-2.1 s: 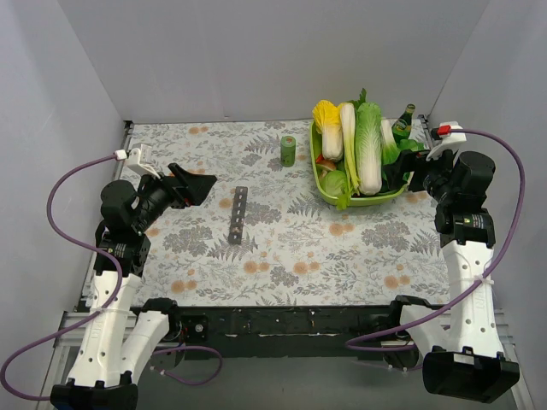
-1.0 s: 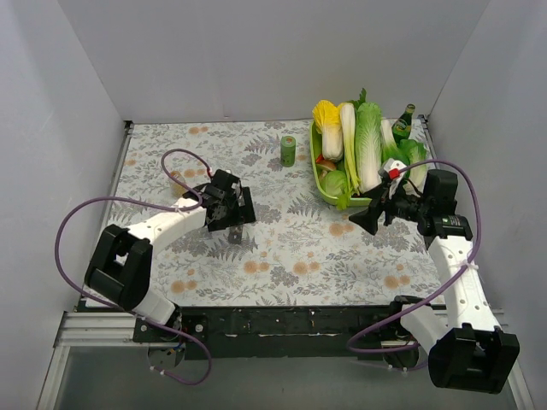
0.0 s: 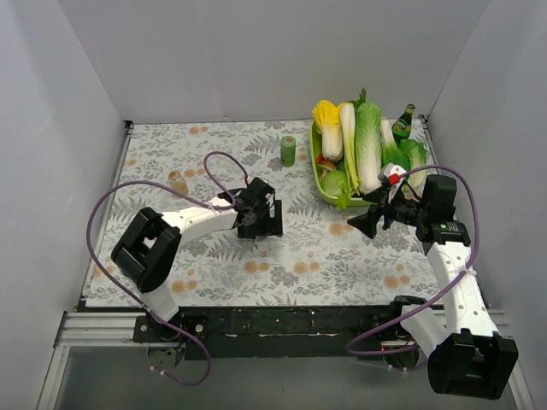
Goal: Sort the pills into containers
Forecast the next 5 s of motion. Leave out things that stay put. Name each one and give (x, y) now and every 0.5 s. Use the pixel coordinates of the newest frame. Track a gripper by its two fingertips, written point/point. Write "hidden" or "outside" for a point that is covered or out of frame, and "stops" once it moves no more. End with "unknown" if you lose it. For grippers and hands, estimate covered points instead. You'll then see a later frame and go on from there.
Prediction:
grey weekly pill organizer: hidden hidden hidden (246, 214) (246, 214) (246, 214) (257, 221) (271, 230) (278, 237) (276, 241) (275, 246)
robot's left gripper: (255, 236)/(280, 234) (226, 209)/(255, 202) (179, 212)/(208, 201) (174, 219)/(202, 208) (175, 220)/(201, 208) (175, 221)/(202, 209) (186, 228)/(209, 215) (218, 241)/(231, 227) (240, 249)/(249, 234) (246, 247)/(253, 233) (247, 248)/(254, 237)
robot's right gripper: (348, 219)/(362, 197) (314, 231)/(319, 205) (257, 229)/(263, 205) (249, 227)/(259, 205) (242, 222)/(252, 201) (242, 222)/(250, 207) (245, 221)/(250, 211) (270, 235)/(272, 223) (274, 246)/(273, 232) (271, 252)/(270, 238) (271, 255)/(268, 241)

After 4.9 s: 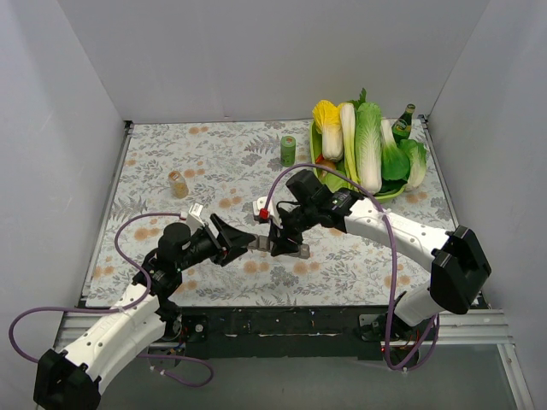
grey weekly pill organizer: (275, 245) (276, 250) (274, 252) (275, 251) (275, 251) (273, 250) (273, 252) (271, 255) (268, 255) (270, 259) (272, 260)
robot's left gripper: (247, 248)/(254, 236) (250, 245)/(255, 236) (251, 247)/(254, 242) (251, 247)/(253, 244) (249, 248)/(251, 244) (248, 247)/(249, 243) (247, 247)/(249, 244) (246, 248)/(249, 245) (246, 252)/(249, 250) stops
robot's right gripper: (270, 254)/(268, 241) (271, 258)/(268, 245) (270, 261)/(267, 248) (269, 263)/(264, 239) (269, 255)/(266, 231) (271, 264)/(267, 244) (269, 260)/(267, 247) (269, 262)/(267, 249) (275, 241)/(276, 228) (276, 255)/(273, 230) (273, 254)/(274, 236)

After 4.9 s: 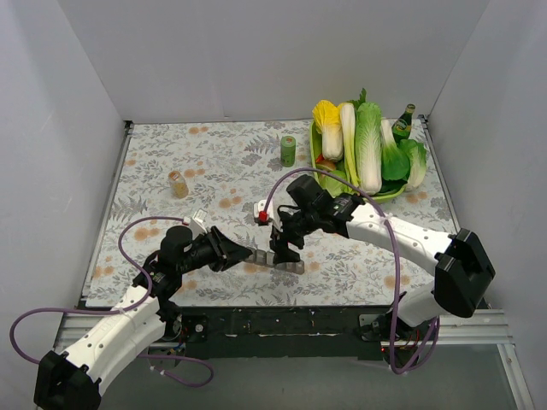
grey weekly pill organizer: (272, 260) (275, 261) (274, 260) (275, 252) (275, 246) (275, 245) (275, 241) (280, 241) (286, 241) stops
robot's left gripper: (249, 255)/(251, 251) (251, 255)/(253, 252) (250, 254)/(252, 251) (252, 247)/(254, 244) (252, 243)/(254, 240) (251, 243)/(253, 239) (233, 241)/(247, 224) (197, 228)/(221, 214) (190, 227)/(217, 215) (173, 199)/(200, 186) (166, 185)/(188, 173)
robot's right gripper: (273, 261)/(272, 238) (277, 238)/(279, 229) (289, 242)/(286, 213) (298, 271)/(292, 244) (289, 267)/(286, 247) (285, 260)/(284, 246) (292, 254)/(293, 240) (298, 253)/(300, 241) (298, 256)/(301, 236) (307, 240)/(309, 215) (317, 241)/(320, 215)

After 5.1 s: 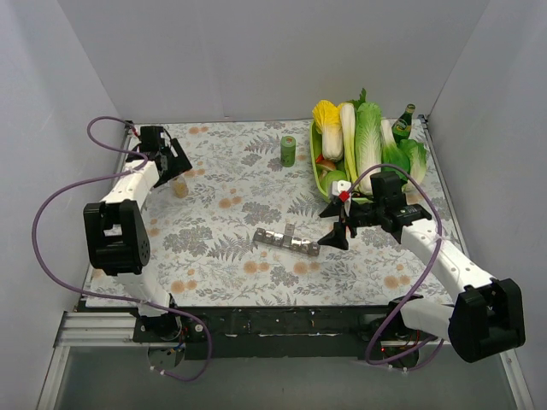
clear bottle of amber pills: (178, 184) (178, 184) (180, 184) (214, 191) (266, 214) hidden hidden (295, 208) (309, 200) (311, 201) (305, 209)
robot's left gripper: (166, 180)/(186, 169) (166, 181)/(181, 174) (169, 179)/(181, 174) (189, 184)/(199, 180) (255, 205)/(263, 204) (271, 209)/(279, 208) (273, 206)/(282, 204) (255, 192)/(276, 187) (285, 215)/(300, 231) (300, 204)/(324, 218) (307, 204)/(321, 211)
robot's right gripper: (317, 241)/(320, 216) (317, 242)/(318, 217) (317, 242)/(319, 217) (317, 247)/(316, 221) (280, 231)/(277, 203) (274, 226)/(278, 203) (276, 222)/(280, 207) (286, 214)/(290, 201) (302, 199)/(305, 193) stops

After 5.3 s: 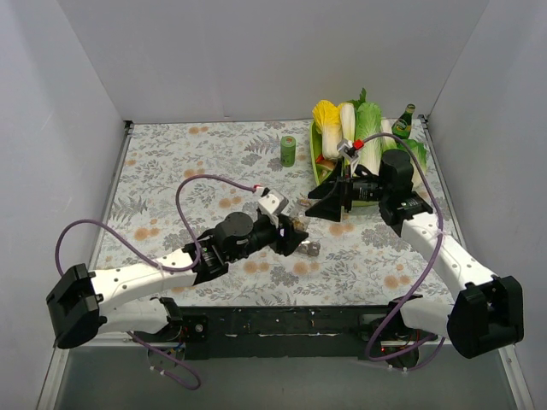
clear bottle of amber pills: (301, 215) (296, 234) (294, 237) (293, 237) (293, 238) (294, 238) (294, 237) (293, 239) (290, 250) (287, 257) (287, 254)
robot's left gripper: (296, 221)/(308, 232) (294, 240)/(303, 253) (292, 242)/(301, 255) (291, 242)/(300, 256) (290, 242)/(299, 256) (286, 233)/(304, 256) (289, 236)/(307, 255) (296, 240)/(306, 252) (289, 253)/(294, 269) (286, 259)/(291, 274) (287, 258)/(293, 272)
robot's right gripper: (305, 211)/(308, 195) (298, 228)/(296, 205) (299, 236)/(298, 220) (299, 238)/(297, 223) (298, 237)/(297, 227) (298, 237)/(297, 226) (297, 234)/(298, 225) (298, 234)/(298, 225) (299, 255)/(292, 242) (295, 257)/(290, 244) (293, 254)/(288, 235)

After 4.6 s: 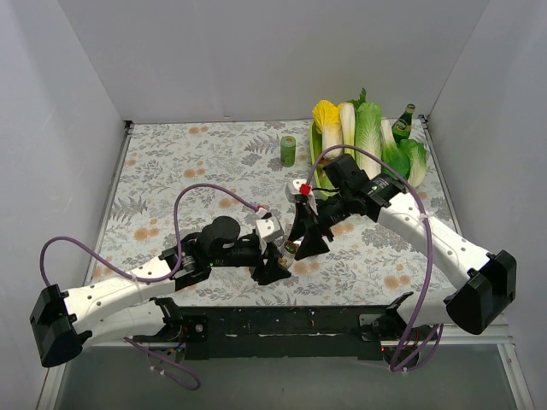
clear bottle of amber pills: (286, 256) (287, 254) (288, 252) (290, 250) (294, 245) (296, 243) (296, 244) (294, 250) (291, 255) stops
robot's left gripper: (286, 259)/(291, 273) (287, 258)/(294, 272) (288, 256)/(295, 269) (286, 251)/(296, 268) (284, 245)/(298, 269) (291, 246)/(304, 265) (297, 244)/(307, 257) (298, 253)/(304, 266) (289, 259)/(293, 275) (287, 259)/(293, 274) (288, 257)/(295, 270)
robot's right gripper: (294, 258)/(288, 241) (292, 252)/(288, 234) (289, 251)/(288, 235) (291, 248)/(290, 239) (299, 239)/(298, 231) (300, 237)/(299, 230) (300, 239)/(299, 230) (299, 251)/(296, 240) (297, 263)/(289, 249) (299, 264)/(289, 240) (295, 255)/(294, 236)

